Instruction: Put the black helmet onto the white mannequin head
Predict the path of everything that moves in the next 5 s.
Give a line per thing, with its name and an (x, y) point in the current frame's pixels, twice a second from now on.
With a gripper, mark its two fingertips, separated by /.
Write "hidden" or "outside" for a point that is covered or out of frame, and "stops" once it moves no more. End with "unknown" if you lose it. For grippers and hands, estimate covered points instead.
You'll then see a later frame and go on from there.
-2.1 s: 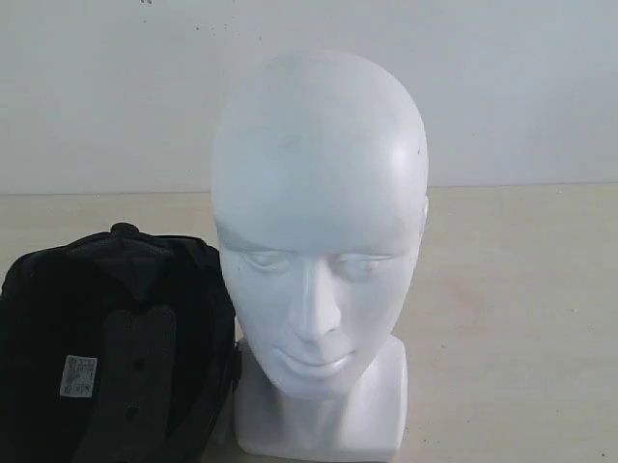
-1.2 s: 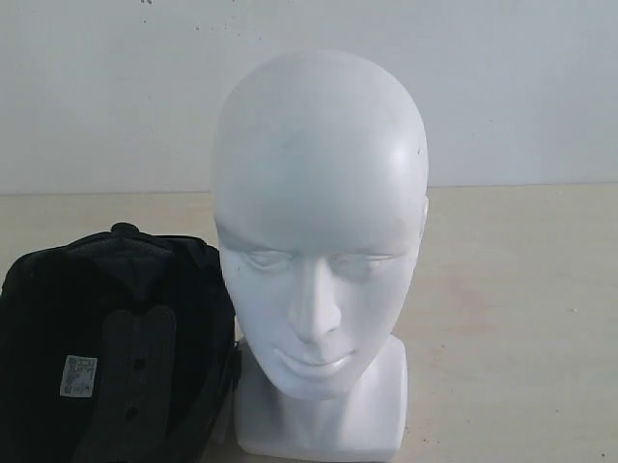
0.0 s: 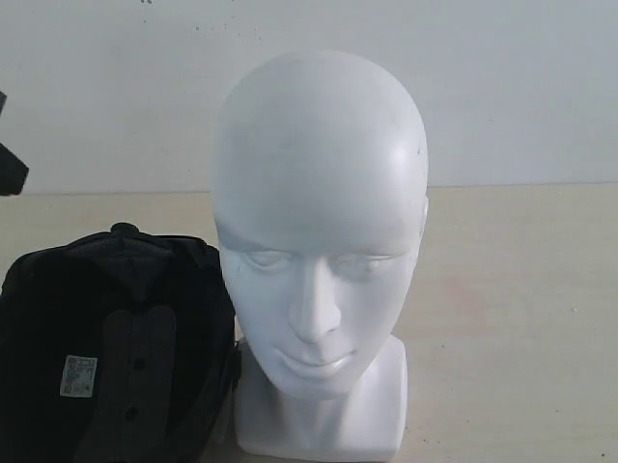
black helmet with tinted visor: (114, 355) (114, 355) (114, 355) (114, 355) (114, 355) (114, 355) (112, 354) (93, 352) (69, 351) (53, 349) (29, 333)
left gripper: (21, 179)/(0, 203) (99, 205)/(53, 246) (229, 287)/(164, 323) (237, 369)/(164, 391) (249, 380)/(173, 398) (261, 391)/(183, 405) (271, 400)/(188, 408) (264, 388)/(177, 389) (248, 358)/(159, 360) (234, 326)/(145, 333) (204, 287)/(121, 294)

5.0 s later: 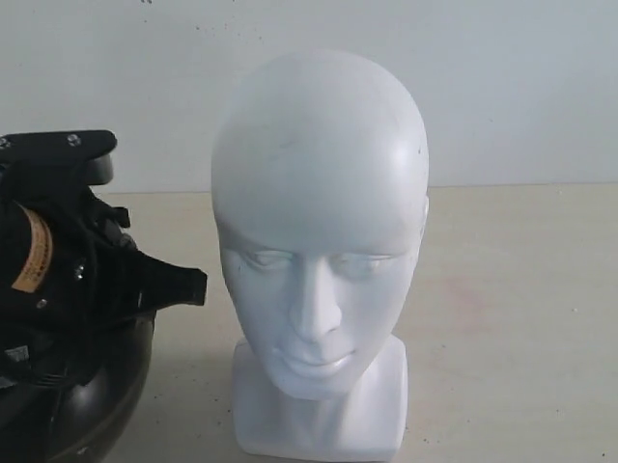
black helmet with tinted visor: (29, 333) (9, 259) (6, 150) (19, 40) (15, 6) (0, 0) (0, 0) (0, 0) (0, 0) (3, 0) (51, 0)
left gripper: (204, 287)/(121, 294) (136, 189)/(75, 200) (75, 99)/(29, 111) outside outside outside outside outside outside outside outside

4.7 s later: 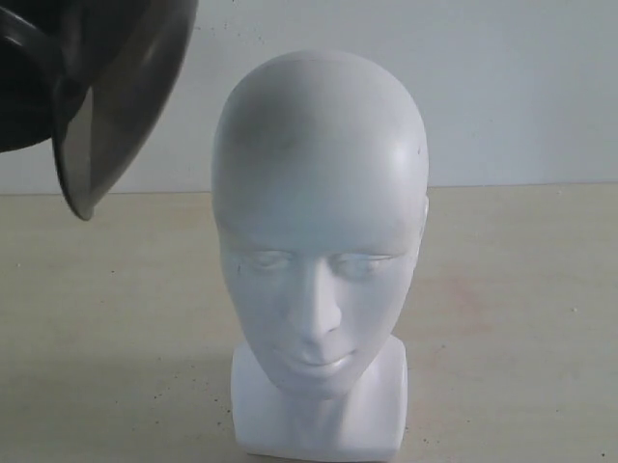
black helmet with tinted visor: (5, 0) (83, 0) (170, 0) (314, 0) (386, 0) (436, 0) (444, 0) (446, 0) (453, 0) (455, 0) (445, 0)

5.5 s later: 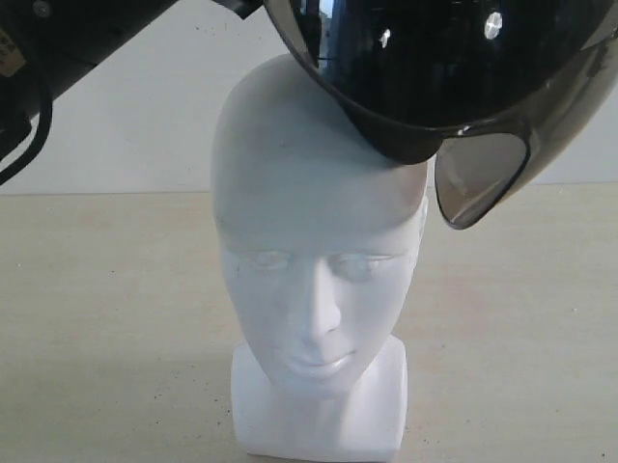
black helmet with tinted visor: (435, 0) (394, 0) (377, 0) (385, 3) (395, 16) (392, 58) (381, 85) (357, 105) (334, 125) (328, 148) (330, 168)
left gripper: (314, 0)/(323, 0) (268, 0)/(278, 0) (251, 0)/(261, 0) (263, 0)/(271, 0) (274, 0)/(281, 0) (274, 0)/(277, 23) (271, 12)/(270, 43) (264, 47)/(261, 79) (253, 94)/(250, 125) (245, 151)/(248, 177) (250, 188)/(253, 211)

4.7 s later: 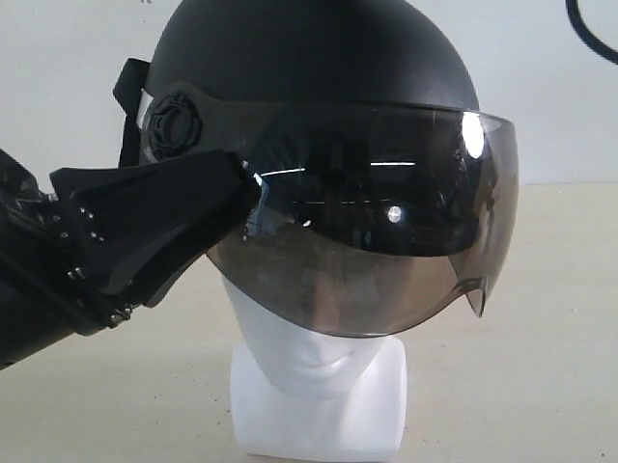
black helmet with tinted visor: (326, 156) (333, 176) (339, 182) (338, 192) (338, 192) (343, 193) stops
left gripper: (244, 169)/(249, 193) (253, 201)/(255, 224) (248, 250)/(245, 267) (237, 294)/(230, 304) (237, 300)/(230, 307) (227, 357)/(223, 365) (131, 267)/(127, 271) (39, 183)/(36, 183) (65, 166)/(36, 159) (142, 169)/(121, 166) (168, 196)/(140, 188)
right gripper: outside outside (293, 0)/(299, 0) (279, 7)/(284, 0) stops

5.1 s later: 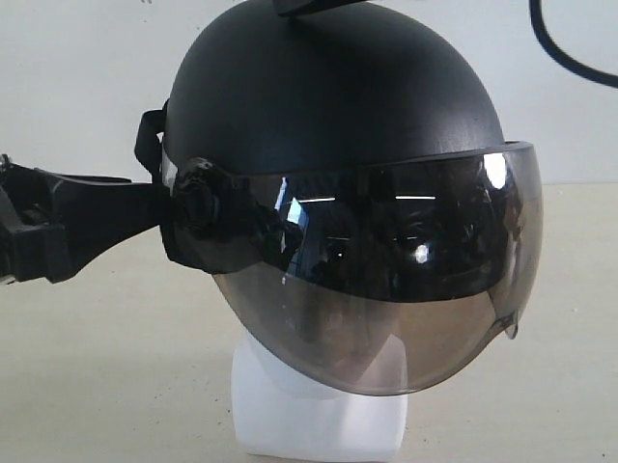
black helmet with tinted visor: (348, 192) (348, 192) (349, 192) (346, 193) (344, 193) (343, 198) (341, 201) stops
left gripper: (170, 205)/(135, 195) (169, 205)/(149, 200) (170, 205)/(159, 205) (183, 237)/(176, 247) (185, 237)/(179, 241) (188, 228)/(179, 233) (183, 217)/(176, 223) (177, 202)/(173, 210) (168, 199)/(158, 210) (154, 204)/(134, 220) (168, 201)/(149, 222)

